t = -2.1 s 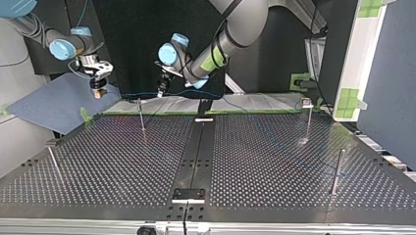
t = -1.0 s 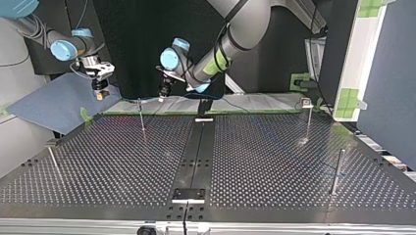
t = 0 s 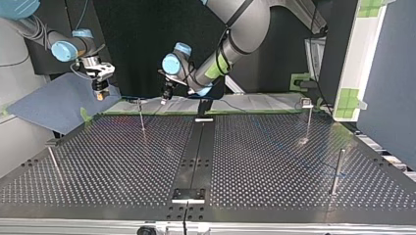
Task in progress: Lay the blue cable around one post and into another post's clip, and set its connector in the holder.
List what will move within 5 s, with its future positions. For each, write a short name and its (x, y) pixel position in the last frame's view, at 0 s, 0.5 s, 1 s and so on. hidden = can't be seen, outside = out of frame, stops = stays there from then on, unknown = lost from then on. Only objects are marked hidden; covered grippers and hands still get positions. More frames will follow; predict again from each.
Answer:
robot's left gripper: (163, 103) (163, 106) (163, 107) (164, 109) (166, 110) (164, 108) (157, 100) (146, 95) stops
robot's right gripper: (103, 95) (103, 96) (106, 97) (106, 100) (105, 102) (107, 102) stops

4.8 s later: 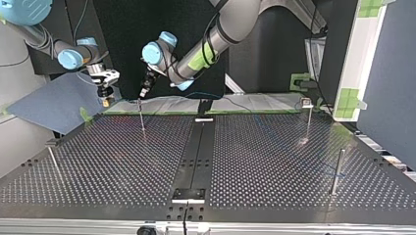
robot's left gripper: (144, 93) (144, 92) (144, 100) (149, 110) (152, 110) (163, 111) (170, 108) (177, 100) (189, 97) (200, 83) (210, 70)

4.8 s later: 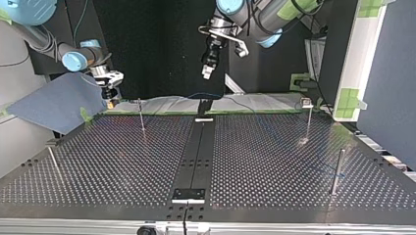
blue cable: (265, 127) (263, 128) (260, 130) (255, 132) (250, 134) (240, 136) (237, 136) (233, 136) stops
grey cable connector: (114, 102) (110, 108) (105, 113) (99, 118) (93, 123) (81, 123) (69, 123) (61, 124) (58, 126) (57, 129) (55, 131)
robot's left gripper: (205, 75) (215, 62) (225, 48) (232, 38) stops
robot's right gripper: (113, 103) (109, 108) (105, 115) (100, 122) (91, 124) (78, 123) (65, 125) (58, 125) (52, 127) (54, 130) (50, 132)

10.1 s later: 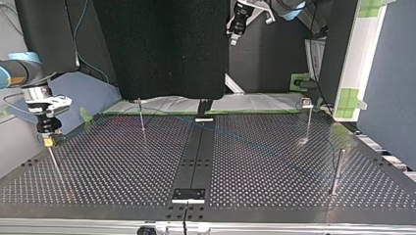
robot's right gripper: (53, 139) (53, 140) (54, 140) (55, 140) (54, 140) (50, 139) (45, 139) (40, 133) (32, 127) (39, 127) (69, 111)

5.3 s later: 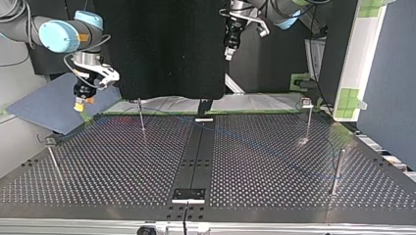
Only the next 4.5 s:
robot's left gripper: (228, 55) (230, 69) (231, 70) (232, 70) (233, 71) (242, 72) (249, 73) stops
robot's right gripper: (83, 104) (109, 98) (135, 93) (150, 90) (170, 82) (185, 70) (180, 69) stops

